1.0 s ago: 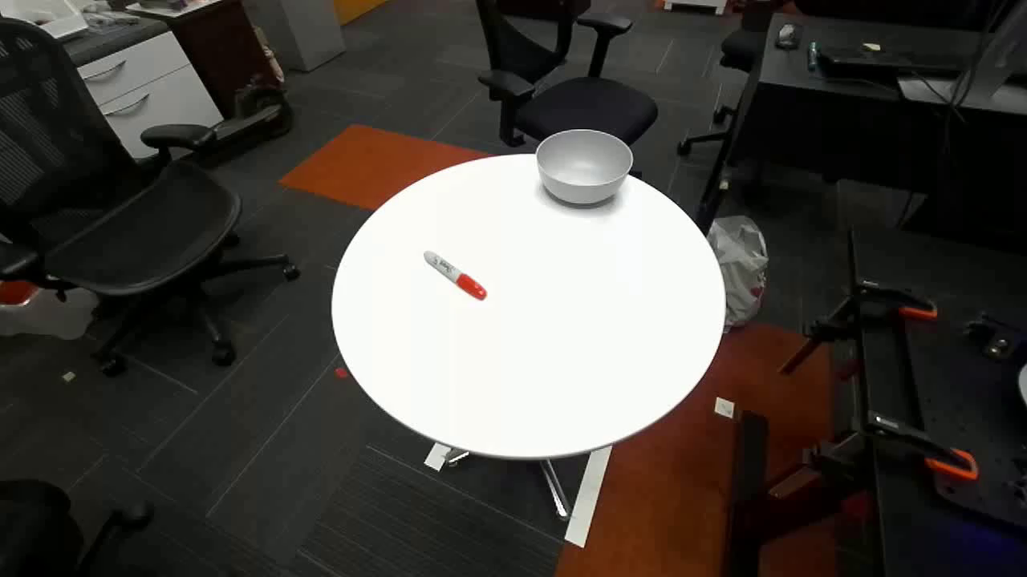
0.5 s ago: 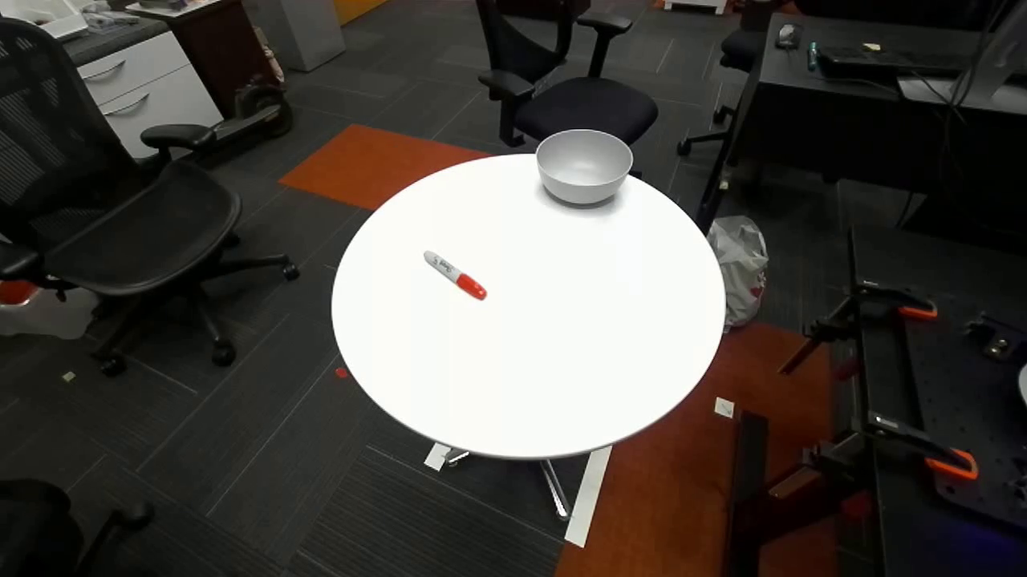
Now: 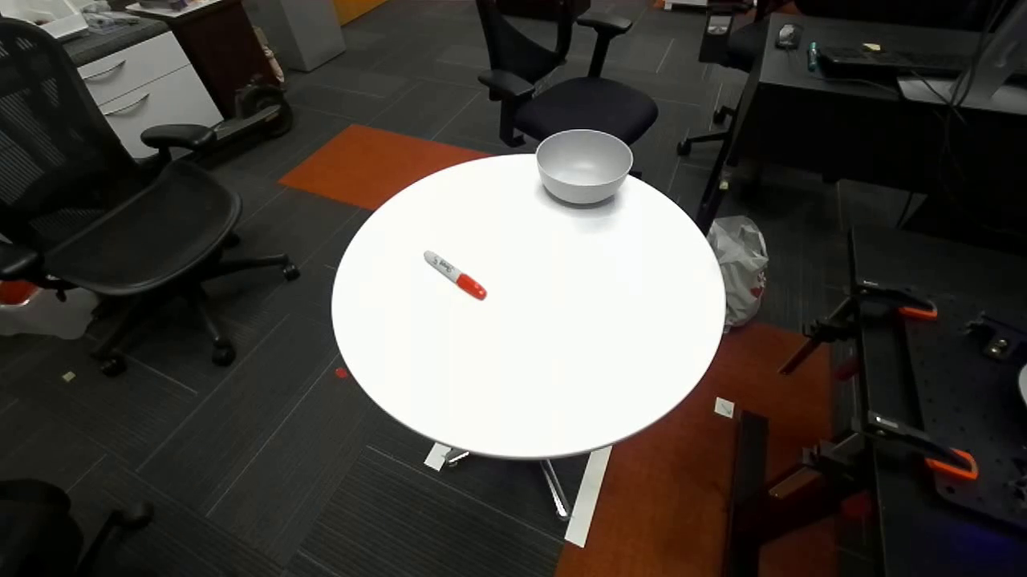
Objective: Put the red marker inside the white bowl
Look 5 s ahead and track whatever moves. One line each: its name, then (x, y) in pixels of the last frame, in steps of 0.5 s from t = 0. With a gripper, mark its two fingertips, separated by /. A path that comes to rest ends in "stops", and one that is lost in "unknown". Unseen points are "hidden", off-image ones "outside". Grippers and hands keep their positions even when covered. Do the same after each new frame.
red marker: (456, 276) (456, 276) (456, 276) (456, 276) (456, 276) (456, 276) (456, 276) (456, 276) (458, 273) (461, 268) (454, 249)
gripper: (711, 47)/(710, 58) (644, 101)/(629, 118) (577, 147)/(550, 169) (528, 176)/(495, 201) (498, 200)/(457, 221) (484, 213)/(441, 234) (478, 227)/(436, 251) (479, 238)/(439, 266) (476, 247)/(445, 271) (460, 257)/(450, 264) (449, 244)/(439, 251)

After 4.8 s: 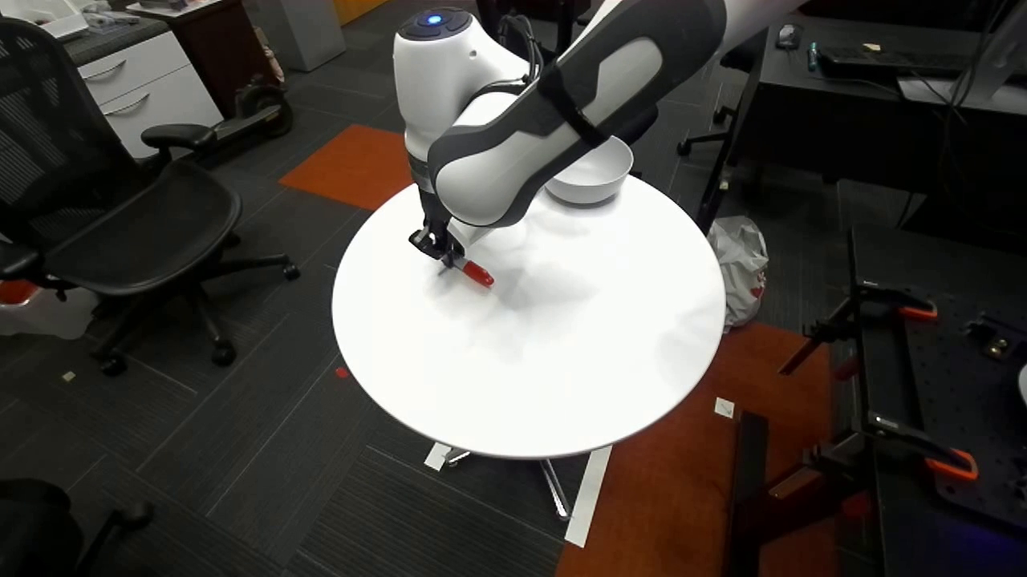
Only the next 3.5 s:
red marker: (461, 263) (445, 228) (481, 172) (521, 114) (548, 109) (575, 107) (584, 126) (577, 164)
gripper: (458, 254)/(448, 262) (440, 219)/(429, 226) (469, 162)/(458, 168) (512, 106)/(500, 110) (552, 85)/(540, 87) (580, 95)/(568, 95) (594, 108)/(582, 108) (609, 113)/(577, 112)

